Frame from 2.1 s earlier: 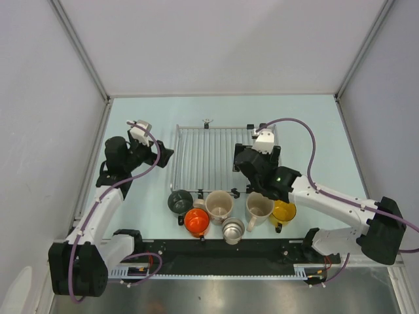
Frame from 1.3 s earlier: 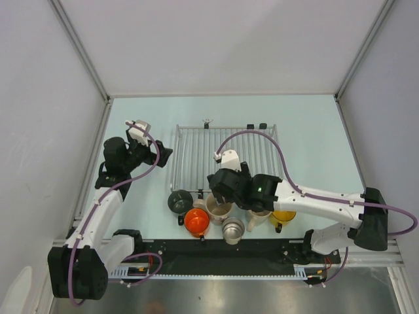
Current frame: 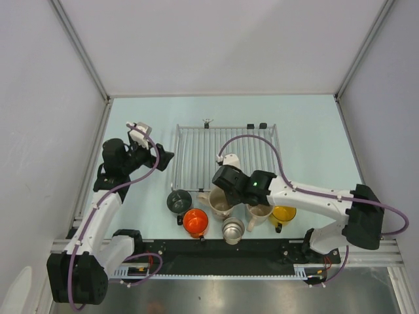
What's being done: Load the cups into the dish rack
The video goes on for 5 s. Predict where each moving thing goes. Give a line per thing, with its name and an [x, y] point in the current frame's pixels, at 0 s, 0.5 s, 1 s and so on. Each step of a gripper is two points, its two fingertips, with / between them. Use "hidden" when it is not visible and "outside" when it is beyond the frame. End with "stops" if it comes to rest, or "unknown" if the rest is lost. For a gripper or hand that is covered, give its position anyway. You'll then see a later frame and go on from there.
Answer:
cream mug with red coral pattern: [220, 203] [223, 188] [218, 157] [213, 152] [208, 158] [207, 155] [207, 148] [206, 143] stops
robot's left gripper: [155, 144]/[173, 153] [165, 139]/[180, 149] [178, 147]/[186, 152] [181, 151]/[186, 153] [180, 144]/[181, 144] [192, 156]/[191, 158] [195, 160]/[193, 162] [193, 160]/[193, 161] [193, 158]/[193, 159] [190, 157]/[190, 157] [190, 153]/[191, 153]
robot's right gripper: [230, 196]/[233, 195] [233, 178]/[236, 177] [226, 147]/[229, 146] [211, 159]/[212, 158] [216, 156]/[218, 154] [212, 157]/[214, 155] [215, 151]/[217, 150] [216, 146]/[219, 145] [217, 148]/[219, 147] [214, 154]/[217, 153] [208, 153]/[218, 148]

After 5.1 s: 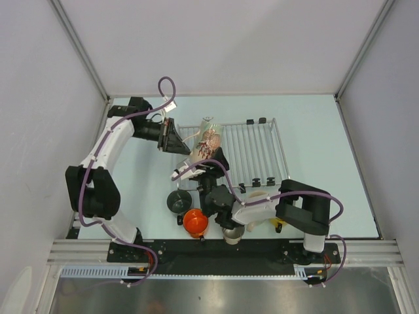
cream mug with red coral pattern: [206, 143] [209, 142] [211, 139] [209, 150] [223, 146] [223, 145] [221, 147] stops
robot's left gripper: [190, 152]/[191, 153] [192, 153]/[191, 155] [200, 151]/[199, 152] [205, 149]/[205, 151] [218, 150]/[218, 152] [216, 149]/[215, 152] [214, 153]/[213, 155] stops
robot's right gripper: [207, 153]/[218, 147] [200, 160]/[215, 150] [248, 145]/[279, 140] [252, 149]/[280, 146] [250, 137]/[277, 138] [261, 126]/[284, 132] [254, 130]/[274, 137] [260, 126]/[273, 137] [239, 137]/[245, 144] [223, 146]/[231, 152] [221, 142]/[230, 147]

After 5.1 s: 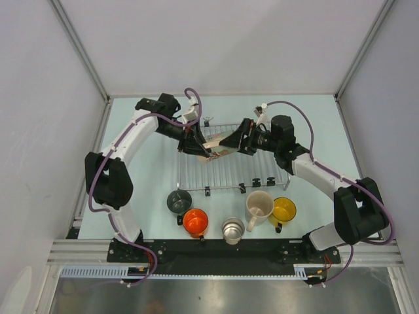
cream mug with red coral pattern: [218, 147] [218, 149] [215, 150] [213, 151] [213, 151] [212, 152] [211, 154] [209, 155] [209, 156] [211, 159] [220, 149]
robot's left gripper: [211, 153]/[210, 156] [212, 159]/[211, 162] [214, 165]/[213, 168] [206, 156]/[205, 159] [206, 156]/[205, 159] [206, 154]/[205, 157] [204, 153]/[203, 156] [203, 152]/[201, 155] [200, 154]/[199, 157] [206, 147]/[200, 164] [204, 147]/[198, 164]
robot's right gripper: [221, 142]/[230, 147] [218, 141]/[227, 148] [212, 133]/[223, 138] [222, 132]/[234, 137] [219, 139]/[231, 144] [214, 142]/[225, 147] [214, 142]/[226, 148] [211, 144]/[224, 152] [211, 144]/[222, 151] [213, 147]/[225, 153] [220, 137]/[234, 143]

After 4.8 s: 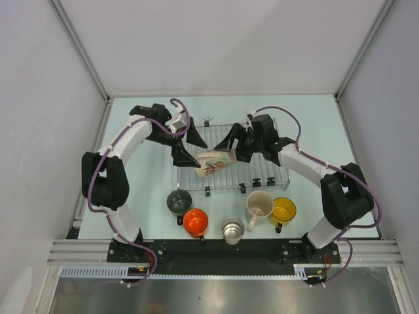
cream mug with red coral pattern: [215, 162] [226, 132] [243, 140] [256, 135] [259, 134] stops
robot's left gripper: [207, 148]/[201, 166] [196, 148]/[192, 164] [193, 161]/[189, 176] [193, 163]/[189, 177] [193, 165]/[189, 179] [193, 165]/[189, 179] [193, 166]/[189, 181] [196, 139]/[200, 154] [184, 135]/[202, 151] [179, 146]/[196, 165] [180, 152]/[196, 168]
robot's right gripper: [217, 148]/[230, 156] [225, 120]/[243, 121] [242, 125]/[261, 124] [253, 122]/[272, 121] [254, 121]/[274, 121] [258, 112]/[281, 113] [246, 165]/[269, 162] [240, 189]/[264, 183] [245, 196]/[268, 191] [242, 202]/[261, 198] [245, 203]/[247, 203]

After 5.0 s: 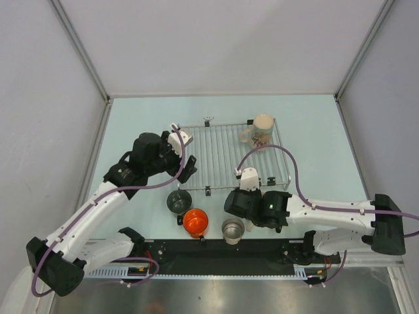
cream mug with blue pattern: [255, 209] [244, 195] [236, 169] [227, 126] [219, 124] [215, 126] [209, 129] [205, 133] [204, 132] [206, 130] [218, 136]
robot's left gripper: [180, 152]/[196, 169] [180, 137]/[198, 152] [178, 125]/[192, 132] [192, 127]/[197, 133] [198, 128]/[199, 132] [200, 130]/[199, 133] [205, 135]/[204, 139] [204, 136]/[204, 139] [203, 135]/[205, 140] [199, 123]/[209, 133] [209, 130]/[221, 143]
robot's right gripper: [244, 204]/[248, 203] [236, 187]/[237, 187] [239, 160]/[239, 160] [238, 116]/[238, 116] [233, 114]/[234, 114] [227, 119]/[227, 119] [221, 121]/[221, 121] [216, 126]/[216, 126] [222, 126]/[221, 127] [249, 121]/[253, 125] [268, 126]/[275, 131]

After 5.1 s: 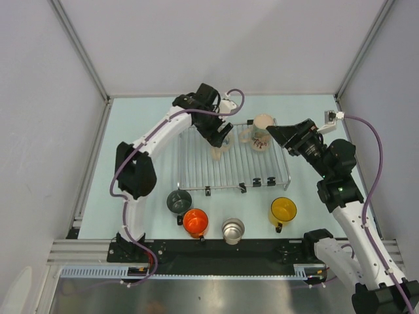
cream mug with blue pattern: [220, 137] [222, 132] [223, 129] [223, 130] [223, 131] [224, 134] stops
robot's left gripper: [209, 133]/[220, 145] [210, 122]/[221, 136] [214, 122]/[225, 138] [216, 122]/[227, 139] [218, 125]/[227, 140] [216, 128]/[227, 145] [216, 110]/[230, 128] [179, 141]/[195, 161] [176, 156]/[191, 176] stops
robot's right gripper: [269, 126]/[275, 132] [271, 129]/[278, 134] [270, 132]/[277, 137] [269, 133]/[276, 138] [270, 134]/[277, 138] [269, 134]/[276, 139] [266, 136]/[276, 141] [246, 167]/[264, 168] [262, 195]/[283, 197] [265, 205]/[280, 207] [267, 208]/[271, 208]

